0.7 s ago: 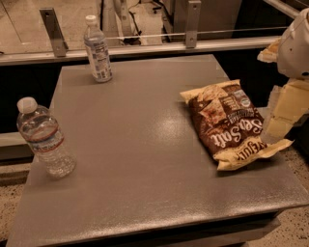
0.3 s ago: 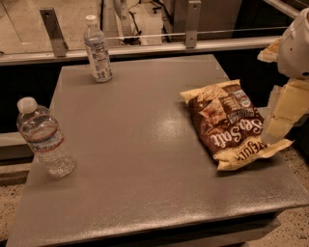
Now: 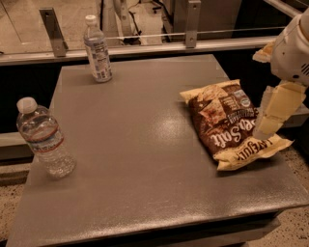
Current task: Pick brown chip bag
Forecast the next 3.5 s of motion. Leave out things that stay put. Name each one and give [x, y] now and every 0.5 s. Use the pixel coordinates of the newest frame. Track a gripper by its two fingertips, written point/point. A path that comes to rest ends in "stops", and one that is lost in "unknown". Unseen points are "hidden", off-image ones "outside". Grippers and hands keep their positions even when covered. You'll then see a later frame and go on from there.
brown chip bag: [230, 125] [230, 125] [230, 125] [229, 121] [225, 111] [212, 98] [205, 82] [203, 70]
robot gripper: [259, 137]/[254, 58] [232, 134]/[235, 70] [218, 130]/[221, 84] [213, 122]/[214, 94] [212, 107]/[216, 95] [203, 92]/[206, 82] [198, 75]/[202, 67] [197, 64]/[201, 56]

